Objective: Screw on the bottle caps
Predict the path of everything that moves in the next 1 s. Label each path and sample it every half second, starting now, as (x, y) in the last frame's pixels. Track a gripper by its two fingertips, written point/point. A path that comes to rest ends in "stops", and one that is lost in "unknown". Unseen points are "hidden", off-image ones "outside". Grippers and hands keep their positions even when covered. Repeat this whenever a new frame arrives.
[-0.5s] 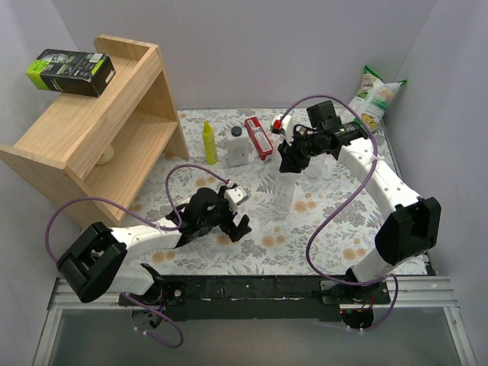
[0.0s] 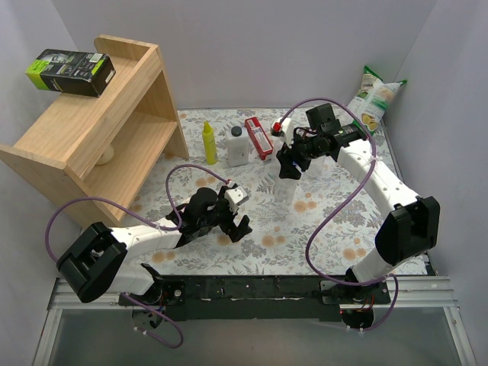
robot's left gripper: (239, 209)/(253, 230) (239, 209)/(253, 230) (238, 177)/(255, 196)
robot's right gripper: (280, 176)/(286, 161) (277, 176)/(286, 157) (287, 139)/(308, 123)

